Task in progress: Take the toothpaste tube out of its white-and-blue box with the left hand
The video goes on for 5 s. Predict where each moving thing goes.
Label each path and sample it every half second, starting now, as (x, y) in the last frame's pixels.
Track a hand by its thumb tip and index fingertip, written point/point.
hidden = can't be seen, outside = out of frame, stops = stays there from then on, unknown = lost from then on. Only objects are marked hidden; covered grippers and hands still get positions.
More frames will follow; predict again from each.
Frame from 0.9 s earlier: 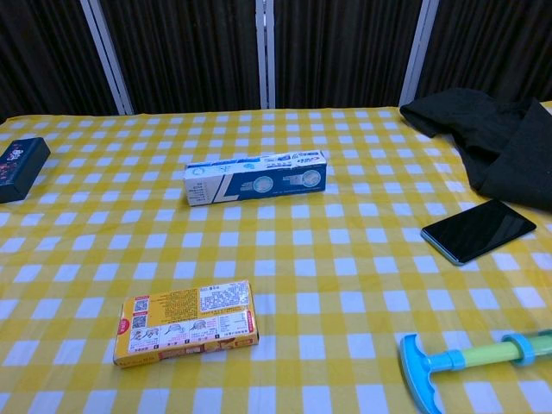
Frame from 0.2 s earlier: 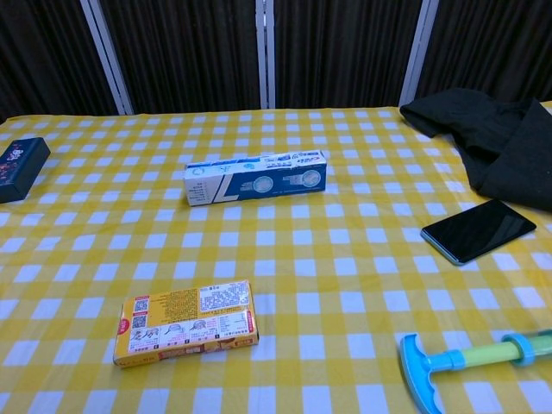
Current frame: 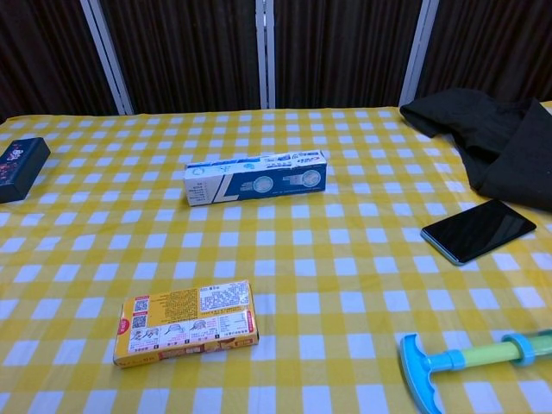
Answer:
white-and-blue toothpaste box: (255, 178) (255, 178) (255, 178) (255, 178) (255, 178) (255, 178) (256, 180) (266, 174) (284, 146) (312, 84) (295, 28)
left robot hand: outside outside (91, 143)/(117, 47) (204, 145)/(223, 85) (251, 172)/(262, 124) (271, 189)/(279, 146) (278, 195)/(287, 159) (285, 180)/(293, 153) (301, 149)/(307, 117) (327, 78)/(326, 36) (312, 15)/(302, 3)

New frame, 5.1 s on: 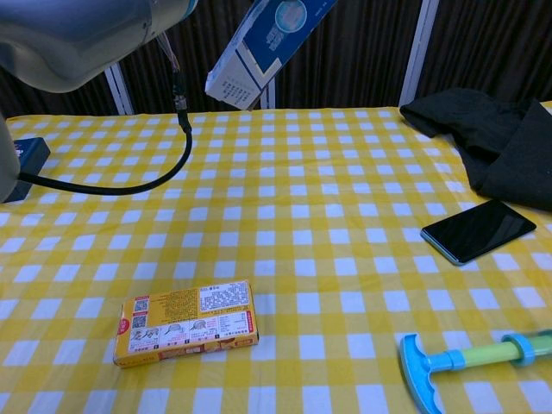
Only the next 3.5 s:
white-and-blue toothpaste box: (286, 14) (287, 7) (301, 6) (283, 14) (227, 44) (163, 147) (187, 239) (185, 246)
toothpaste tube: hidden hidden (284, 93) (298, 164) (327, 189) (338, 199) stops
left robot hand: (304, 0)/(292, 0) (300, 0)/(285, 0) (308, 0)/(292, 0) (284, 9)/(270, 1) (222, 32)/(216, 3) (138, 136)/(159, 81) (97, 177)/(130, 100) outside

